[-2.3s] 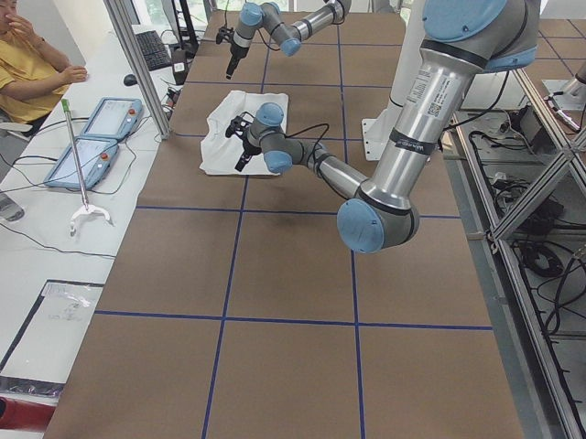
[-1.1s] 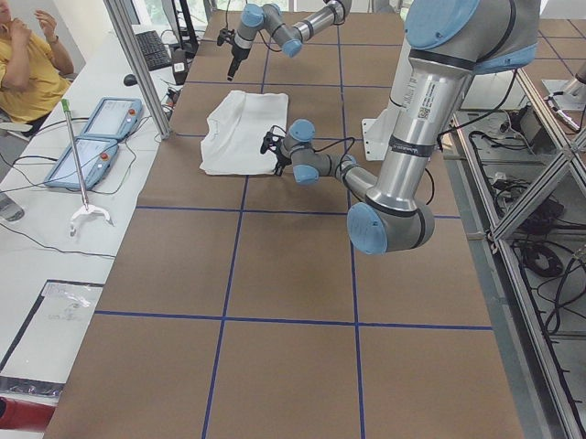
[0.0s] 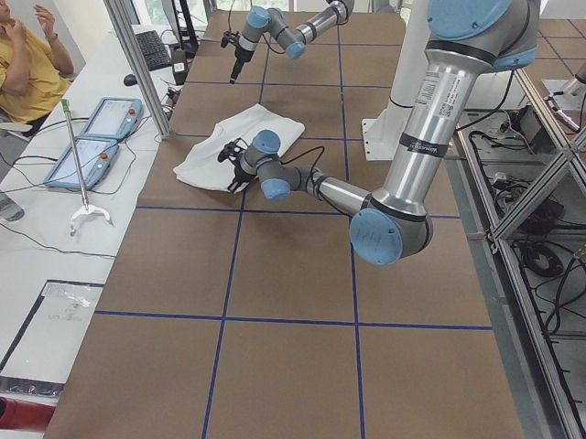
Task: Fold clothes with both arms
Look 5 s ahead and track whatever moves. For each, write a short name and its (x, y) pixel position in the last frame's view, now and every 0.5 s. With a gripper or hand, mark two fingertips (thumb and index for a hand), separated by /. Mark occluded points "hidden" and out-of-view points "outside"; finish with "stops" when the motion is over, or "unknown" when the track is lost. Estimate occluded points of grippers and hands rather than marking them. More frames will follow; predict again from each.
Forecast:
white cloth garment: (239, 150) (233, 156) (227, 161) (224, 165) (224, 165) (224, 165) (224, 165) (224, 165) (224, 165) (225, 164) (230, 159)
human hand on the left: (12, 23)/(14, 19) (9, 24)/(11, 20) (6, 26)/(9, 20) (5, 27)/(7, 20) (5, 27)/(7, 20) (5, 27)/(7, 20) (5, 27)/(6, 21) (5, 27)/(6, 21) (34, 39)/(38, 35) (61, 51)/(68, 49) (66, 56)/(75, 58)
human hand on the right: (38, 14)/(35, 6) outside outside outside outside outside outside outside outside (65, 47)/(69, 42) (70, 53)/(78, 52)
robot's left gripper: (230, 191)/(230, 190) (190, 200)/(191, 200) (181, 197)/(184, 194) (185, 204)/(198, 188) (188, 210)/(201, 193) (189, 212)/(202, 195) stops
robot's right gripper: (232, 84)/(236, 73) (232, 85)/(237, 75) (233, 92)/(239, 82) (238, 111)/(245, 103) (245, 125)/(251, 117) (252, 130)/(257, 121) (255, 131)/(259, 123) stops

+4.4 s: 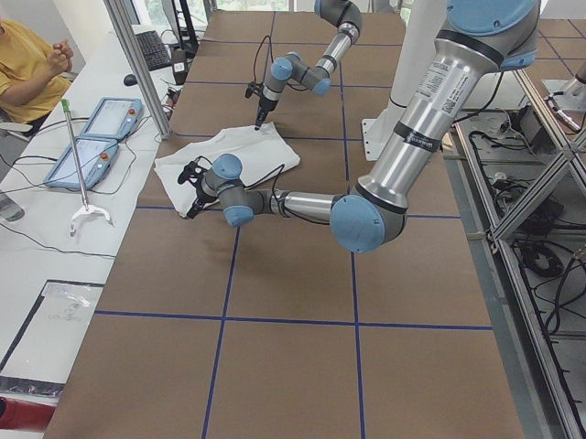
white cloth garment: (224, 165) (229, 160) (233, 156) (245, 150) (265, 144) stops
human hand on the left: (60, 49)/(66, 47) (65, 55)/(73, 56) (70, 61)/(81, 65) (73, 63)/(85, 68) stops
human hand on the right: (64, 46)/(67, 40) (69, 51)/(76, 50) (73, 57)/(86, 59) (76, 59)/(90, 62) (75, 58)/(88, 57) (77, 58)/(89, 58) (77, 58)/(88, 56) (77, 57)/(87, 54) (77, 57)/(88, 54) (78, 58)/(90, 56) (78, 59)/(92, 58)
robot's right gripper: (256, 131)/(259, 125) (256, 129)/(258, 126) (256, 122)/(256, 122) (281, 111)/(282, 111) (311, 116)/(311, 116) (311, 119)/(312, 114) (285, 119)/(288, 108) (272, 133)/(275, 119) (277, 135)/(279, 118) stops

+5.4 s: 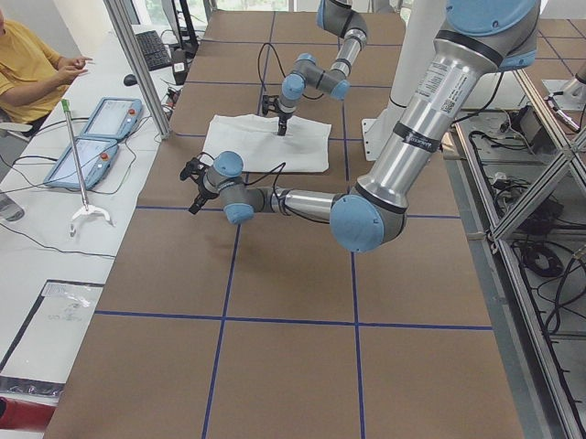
robot's left gripper: (193, 210)/(206, 193) (193, 210)/(207, 192) (196, 208)/(210, 191) (219, 192)/(231, 174) (279, 173)/(287, 152) (313, 172)/(315, 153) (319, 171)/(319, 159) (322, 171)/(322, 159) (319, 164)/(319, 164) stops
robot's right gripper: (280, 134)/(280, 117) (286, 116)/(284, 98) (288, 104)/(285, 87) (294, 101)/(292, 88) (303, 98)/(304, 90) (307, 99)/(308, 91) (307, 99)/(308, 91) (307, 99)/(308, 92) (309, 101)/(311, 93) (315, 111)/(322, 104) (318, 123)/(327, 115)

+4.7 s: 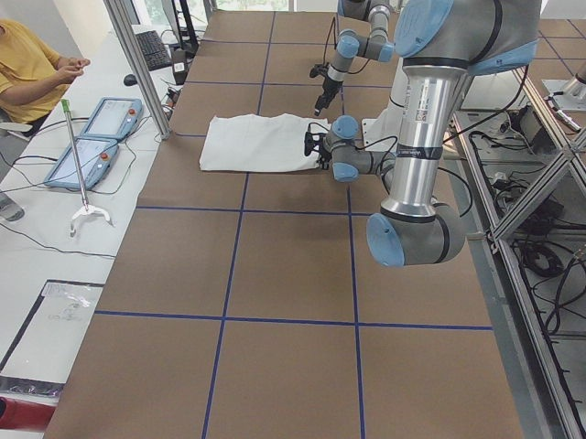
white cloth garment: (266, 144) (266, 144) (266, 144) (266, 143) (266, 142) (266, 141) (278, 140) (289, 140) (285, 142) (281, 143) (278, 145)
robot's left gripper: (318, 162)/(318, 161) (318, 161)/(318, 161) (318, 161)/(318, 161) (318, 161)/(318, 161) (318, 161)/(318, 161) (320, 153)/(320, 152) (332, 124)/(332, 123) (338, 118)/(338, 117) (308, 127)/(308, 126) (278, 133)/(278, 133) (262, 152)/(262, 152)
robot's right gripper: (316, 116)/(324, 109) (319, 125)/(328, 117) (325, 129)/(334, 121) (325, 134)/(333, 126) (324, 130)/(326, 129) (324, 116)/(324, 116) (338, 100)/(338, 100) (341, 91)/(341, 91) (316, 94)/(316, 94) (291, 95)/(291, 95) (270, 112)/(270, 112)

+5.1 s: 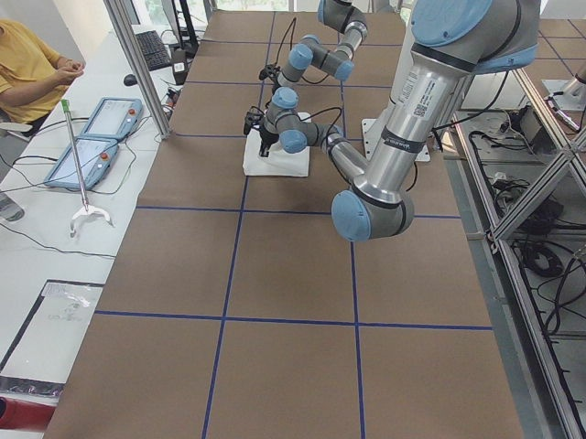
robot's left gripper: (260, 156)/(260, 155) (256, 166)/(256, 165) (253, 162)/(256, 153) (244, 165)/(254, 148) stops
robot's right gripper: (268, 115)/(268, 115) (264, 123)/(264, 123) (260, 126)/(264, 122) (264, 134)/(273, 124) (253, 133)/(263, 122) (250, 131)/(257, 123) (252, 130)/(256, 126) (248, 123)/(248, 123) (247, 120)/(247, 120) (248, 126)/(253, 121) (252, 131)/(260, 123)

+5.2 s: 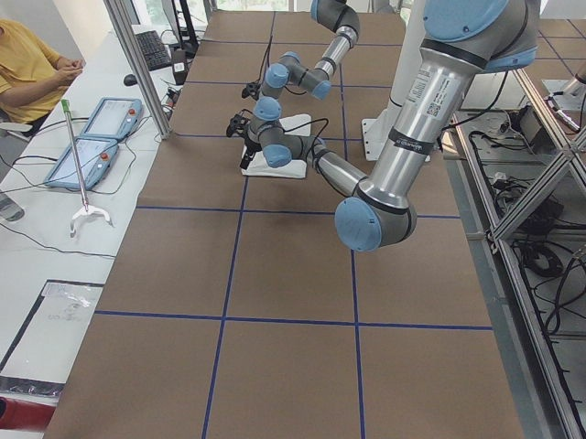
robot's left gripper: (244, 168)/(254, 151) (244, 168)/(254, 151) (244, 169)/(254, 151) (247, 171)/(255, 153) (247, 170)/(254, 152) (245, 170)/(251, 154) (231, 174)/(236, 159) (212, 175)/(219, 160) (219, 165)/(232, 151) (207, 207)/(229, 189) (241, 281)/(256, 254)
robot's right gripper: (253, 131)/(259, 125) (256, 128)/(256, 128) (251, 122)/(251, 122) (249, 120)/(251, 119) (241, 115)/(248, 105) (243, 110)/(250, 98) (244, 109)/(251, 97) (243, 106)/(250, 94) (252, 68)/(254, 57) (267, 20)/(265, 12) (299, 8)/(299, 0)

